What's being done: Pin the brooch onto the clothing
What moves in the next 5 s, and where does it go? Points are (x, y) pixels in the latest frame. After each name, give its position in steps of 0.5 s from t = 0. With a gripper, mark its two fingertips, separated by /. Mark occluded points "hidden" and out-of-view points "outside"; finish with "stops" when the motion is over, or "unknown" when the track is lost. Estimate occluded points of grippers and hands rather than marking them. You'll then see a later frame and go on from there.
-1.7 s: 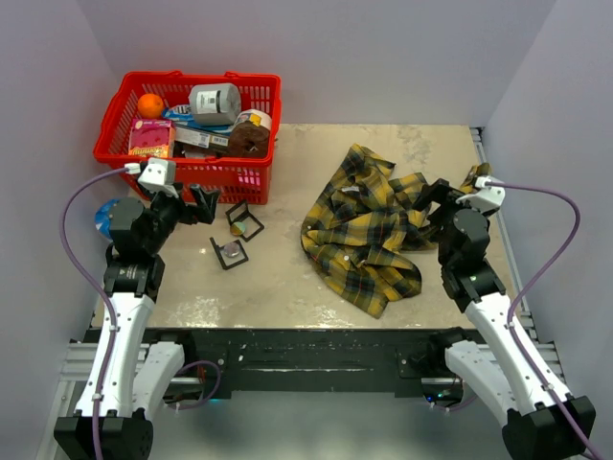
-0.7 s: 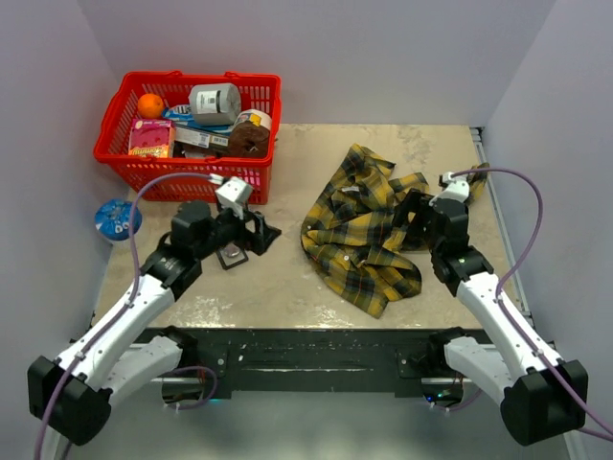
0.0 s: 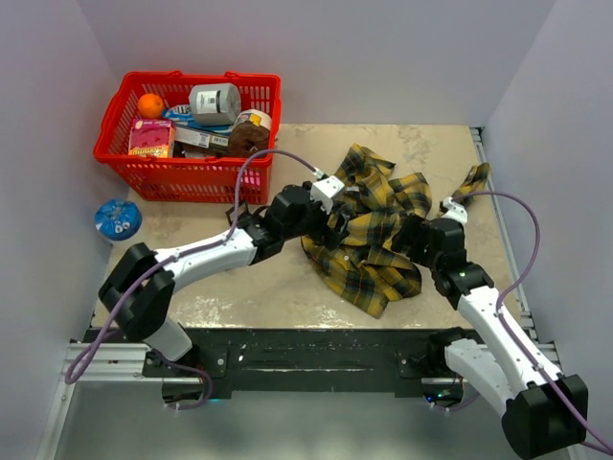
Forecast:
yellow plaid shirt: (372, 228) (373, 230) (373, 234) (372, 247) (375, 249) (374, 246) (378, 247) stops
robot's left gripper: (324, 211)/(347, 232) (330, 232)/(342, 245) (328, 257)/(328, 257) (346, 264)/(363, 282) (321, 200)/(347, 219) (330, 236)/(330, 236) (329, 271)/(329, 271) (343, 291)/(357, 308) (316, 218)/(339, 233) (322, 203)/(346, 214) (314, 210)/(336, 217)
robot's right gripper: (394, 237)/(423, 249) (381, 259)/(407, 273) (385, 257)/(393, 262) (403, 236)/(405, 237) (415, 238)/(417, 239) (420, 229)/(423, 230) (412, 182)/(414, 183) (367, 159)/(372, 160) (368, 165)/(402, 168) (397, 187)/(429, 194) (403, 197)/(430, 206)

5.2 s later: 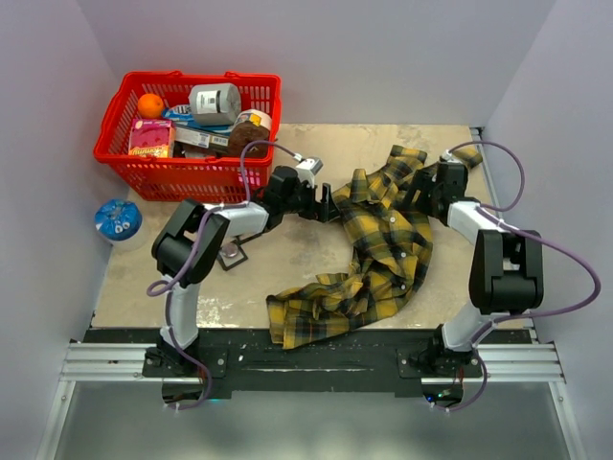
yellow plaid shirt: (381, 247) (380, 246) (381, 236) (414, 195) (427, 196) (416, 212) (390, 216) (374, 240) stops
robot's left gripper: (320, 207)/(340, 213) (337, 205)/(338, 205) (333, 177)/(333, 177) (334, 140)/(334, 140) (341, 114)/(341, 114) (343, 80)/(343, 80) (336, 69)/(336, 69) (322, 93)/(348, 110) (315, 161)/(339, 180) (306, 220)/(327, 235) (307, 233)/(327, 248)
robot's right gripper: (405, 200)/(429, 209) (412, 209)/(416, 210) (432, 174)/(432, 174) (504, 123)/(504, 123) (585, 112)/(585, 112) outside (516, 84)/(516, 84) (464, 115)/(499, 129) (431, 144)/(465, 157) (401, 190)/(432, 200) (406, 201)/(435, 212)

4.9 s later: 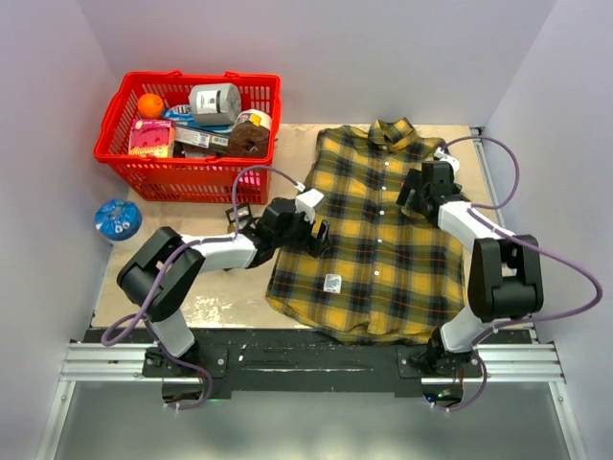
robot's left gripper: (310, 228)/(330, 243) (301, 252)/(321, 266) (303, 250)/(325, 264) (309, 162)/(328, 170) (305, 168)/(324, 176) (310, 175)/(324, 181) (314, 178)/(314, 178) (313, 177)/(313, 177) (309, 164)/(329, 176) (337, 135)/(359, 155) (304, 143)/(329, 163)
robot's right gripper: (406, 199)/(435, 209) (412, 209)/(439, 220) (417, 201)/(446, 213) (427, 162)/(456, 173) (432, 169)/(454, 176) (439, 172)/(457, 180) (441, 172)/(443, 173) (445, 172)/(445, 172) (437, 158)/(457, 167) (439, 170)/(452, 176) (441, 201)/(452, 207)

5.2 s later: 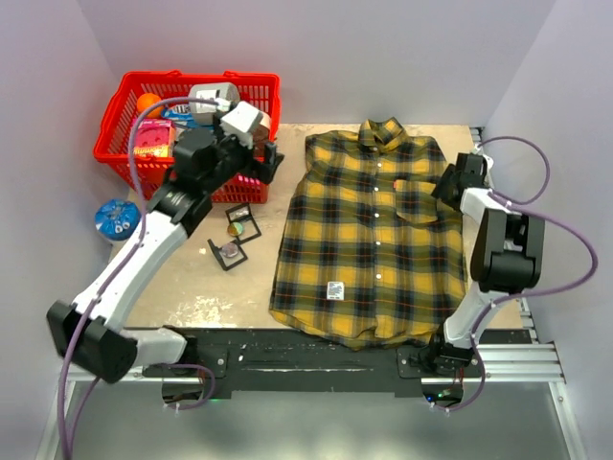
robot's left gripper: (252, 137)/(283, 156) (237, 187)/(267, 203) (230, 202)/(255, 213) (219, 215)/(242, 224) (224, 217)/(244, 223) (218, 226)/(244, 231) (222, 226)/(242, 226) (221, 224)/(239, 223) (223, 228)/(241, 228) stops
robot's right gripper: (440, 194)/(459, 204) (381, 176)/(405, 181) (340, 198)/(363, 198) (360, 186)/(384, 187) (363, 189)/(388, 191) (363, 190)/(388, 192) (370, 190)/(395, 192) stops

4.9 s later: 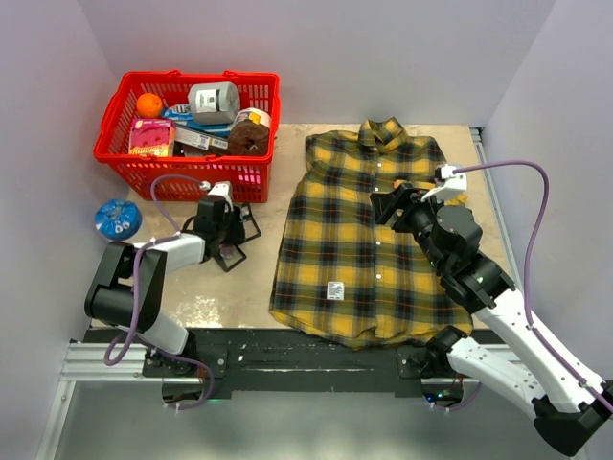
round orange and green brooch: hidden hidden hidden hidden hidden (298, 230) (308, 240) stops
robot's left gripper: (226, 231)/(242, 230) (229, 229)/(243, 228) (229, 225)/(243, 224) (234, 226)/(247, 225) (263, 238)/(275, 240) (294, 228)/(303, 236) (305, 234)/(312, 245) stops
robot's right gripper: (373, 193)/(398, 195) (371, 194)/(397, 196) (372, 194)/(397, 196) (368, 194)/(394, 196) (348, 205)/(371, 204) (321, 223)/(333, 219) (310, 228)/(317, 226) (310, 229)/(315, 228) stops

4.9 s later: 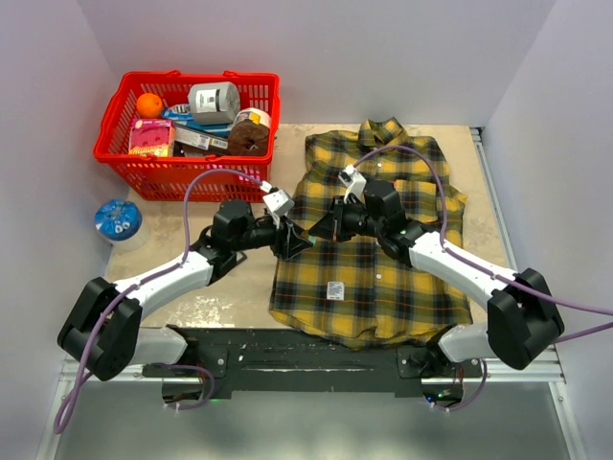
round orange and green brooch: (309, 239) (317, 227) (317, 218) (312, 218) (310, 219) (311, 220) (306, 205) hidden hidden hidden hidden
robot's left gripper: (305, 232)/(312, 243) (297, 219)/(313, 242) (289, 201)/(299, 216) (301, 215)/(304, 224) (308, 222)/(308, 227) (308, 224)/(308, 224) (308, 212)/(309, 212) (306, 212)/(306, 212) (306, 213)/(307, 214) (308, 220)/(308, 220) (305, 216)/(324, 240)
robot's right gripper: (311, 230)/(311, 230) (321, 218)/(321, 218) (321, 209)/(321, 209) (317, 211)/(317, 211) (314, 212)/(314, 212) (314, 213)/(315, 212) (317, 203)/(329, 204) (319, 199)/(327, 206) (311, 206)/(317, 214) (307, 214)/(309, 217) (310, 218)/(311, 218)

